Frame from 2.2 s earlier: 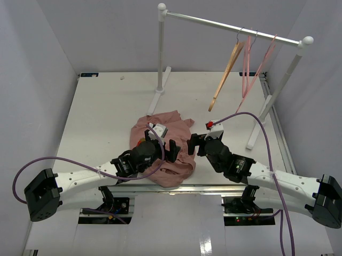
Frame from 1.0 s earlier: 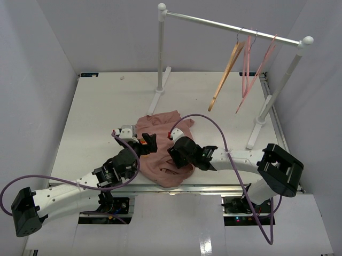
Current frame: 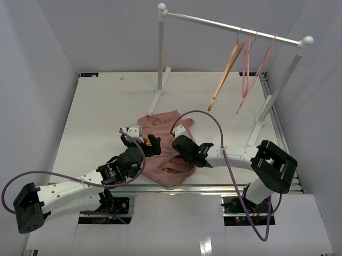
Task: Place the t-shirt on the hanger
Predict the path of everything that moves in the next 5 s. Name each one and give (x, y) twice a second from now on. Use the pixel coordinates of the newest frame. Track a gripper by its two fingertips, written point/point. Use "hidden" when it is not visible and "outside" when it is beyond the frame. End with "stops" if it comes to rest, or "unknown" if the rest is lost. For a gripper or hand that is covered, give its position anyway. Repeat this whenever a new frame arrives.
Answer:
pink t-shirt: (164, 148) (163, 146) (163, 145) (163, 144) (164, 143) (165, 142) (165, 141) (164, 139) (164, 139) (165, 141) (166, 141)
robot's left gripper: (142, 136)/(159, 137) (152, 147)/(169, 150) (156, 146)/(172, 148) (154, 148)/(169, 148) (148, 148)/(162, 147) (157, 153)/(167, 154) (157, 143)/(157, 143) (152, 116)/(161, 116) (142, 123)/(157, 123) (152, 126)/(164, 129) (159, 131)/(168, 134)
robot's right gripper: (187, 151)/(187, 151) (183, 140)/(183, 140) (180, 134)/(180, 134) (181, 129)/(181, 129) (190, 127)/(190, 127) (190, 126)/(190, 126) (191, 126)/(191, 126) (187, 136)/(187, 136) (179, 109)/(179, 109) (176, 116)/(176, 116) (181, 119)/(181, 119)

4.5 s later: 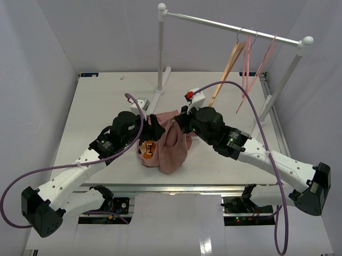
robot's left gripper: (152, 126)/(165, 129) (159, 133)/(169, 135) (157, 154)/(166, 154) (155, 150)/(155, 150) (154, 128)/(154, 128) (149, 131)/(162, 130) (159, 144)/(167, 139) (163, 153)/(172, 145) (168, 150)/(173, 145) (171, 149)/(174, 145) (168, 146)/(168, 146)
robot's right gripper: (176, 117)/(176, 117) (182, 119)/(182, 119) (185, 119)/(185, 119) (196, 128)/(196, 128) (195, 136)/(195, 135) (187, 120)/(187, 120) (183, 120)/(183, 120) (183, 119)/(183, 119) (186, 122)/(186, 122) (187, 121)/(187, 121) (190, 122)/(190, 122)

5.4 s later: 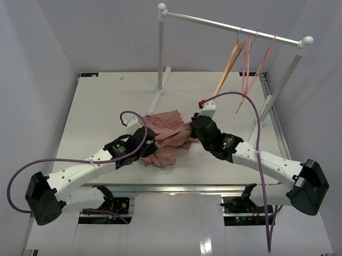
pink t-shirt: (166, 138) (171, 129) (176, 124) (173, 135) (175, 142) (179, 143) stops
wooden hanger: (227, 72) (227, 72) (228, 72) (230, 72) (232, 73) (233, 72) (233, 71) (232, 68) (230, 69) (229, 71) (232, 65)
thick pink hanger: (246, 67) (246, 67) (246, 67) (246, 67) (246, 67) (246, 67) (247, 66) (249, 63) (252, 61) (254, 62) (256, 62)
thin pink wire hanger: (259, 72) (259, 72) (259, 72) (259, 72) (259, 72) (259, 72) (259, 72) (261, 72) (263, 72) (265, 72) (266, 72)
robot's left gripper: (155, 146)/(155, 146) (160, 133)/(160, 133) (165, 116)/(165, 116) (153, 147)/(153, 147) (154, 152)/(154, 152) (155, 155)/(155, 155) (156, 155)/(156, 155) stops
robot's right gripper: (192, 124)/(192, 124) (194, 127)/(194, 127) (201, 114)/(201, 114) (195, 137)/(200, 137) (196, 127)/(209, 126) (218, 91)/(233, 92) (220, 72)/(234, 71) (226, 68)/(240, 66) (231, 68)/(244, 66) (231, 67)/(233, 66) (232, 57)/(234, 57)

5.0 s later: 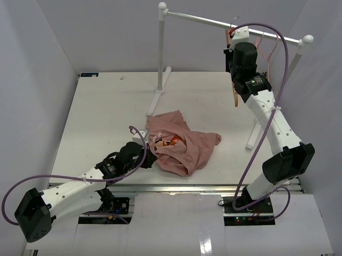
pink t-shirt: (180, 143) (180, 143) (179, 142) (179, 142) (179, 142) (179, 142) (179, 142) (179, 142) (178, 142) (171, 142) (167, 139)
wooden hanger: (232, 63) (225, 87) (203, 132) (213, 147) (209, 159) (208, 160) (209, 162) (209, 163) (207, 162) (198, 155) (190, 144)
thick pink hanger: (256, 62) (254, 62) (255, 68) (252, 66) stops
thin pink wire hanger: (267, 71) (262, 72) (259, 73) stops
robot's left gripper: (156, 157)/(156, 157) (156, 156)/(156, 156) (159, 139)/(159, 139) (158, 135)/(158, 135) (158, 134)/(158, 134) (157, 134)/(157, 134) (155, 136)/(155, 136) (154, 139)/(154, 139) (156, 141)/(156, 141) (161, 132)/(161, 132) (169, 114)/(169, 114)
robot's right gripper: (232, 58)/(234, 58) (229, 72)/(232, 71) (202, 128)/(204, 127) (215, 147)/(216, 146) (209, 160)/(210, 159) (209, 161)/(210, 160) (210, 162)/(212, 161) (210, 165)/(211, 164) (209, 164)/(210, 162) (198, 158)/(199, 157) (192, 146)/(193, 145)

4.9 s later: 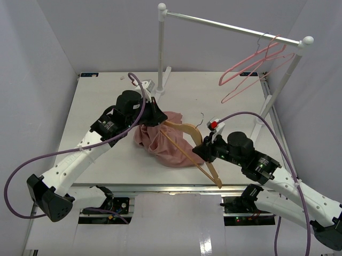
pink t-shirt: (167, 139) (167, 138) (164, 138) (167, 140) (162, 141) (160, 146) (158, 149) (157, 151) (157, 155) (161, 154) (161, 153)
wooden hanger: (191, 145) (189, 140) (184, 141) (188, 148) (190, 153) (187, 157) (186, 158) (184, 158) (182, 156) (184, 156) (185, 156)
robot's left gripper: (167, 117)/(167, 117) (172, 116)/(172, 116) (181, 124)/(181, 124) (179, 135)/(185, 142) (161, 116)/(170, 129) (168, 140)/(170, 154) (176, 150)/(176, 156) (177, 153)/(176, 156) (175, 149)/(176, 153) (174, 149)/(176, 159) (173, 144)/(175, 153)
robot's right gripper: (193, 149)/(194, 148) (189, 142)/(190, 140) (180, 140)/(181, 139) (188, 149)/(189, 148) (193, 155)/(193, 153) (189, 161)/(190, 159) (186, 161)/(186, 159) (184, 160)/(185, 159) (184, 155)/(185, 153) (187, 156)/(187, 154) (188, 157)/(189, 155)

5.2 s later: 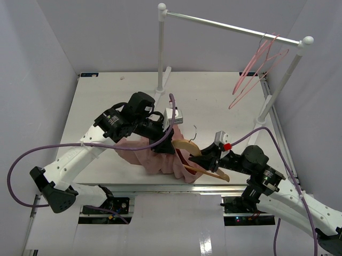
pink t-shirt: (161, 153) (159, 158) (159, 160) (159, 161) (159, 161) (159, 161) (159, 161) (158, 160) (158, 159) (160, 157) (162, 156)
wooden hanger: (185, 156) (181, 153) (172, 147) (165, 143) (165, 141) (165, 140) (165, 143) (164, 148) (164, 148) (165, 146) (166, 145)
robot's left gripper: (174, 147)/(175, 153) (172, 150)/(173, 153) (159, 145)/(160, 147) (158, 144)/(160, 146) (159, 142)/(161, 144) (159, 141)/(161, 143) (157, 143)/(158, 145) (153, 152)/(154, 154) stops
robot's right gripper: (188, 157)/(189, 155) (187, 152)/(192, 141) (192, 136)/(201, 130) (186, 153)/(191, 150) (180, 155)/(185, 153) (183, 159)/(185, 158) (192, 150)/(192, 150) (203, 140)/(203, 140) (208, 137)/(208, 137) (213, 132)/(213, 132) (213, 129)/(213, 129)

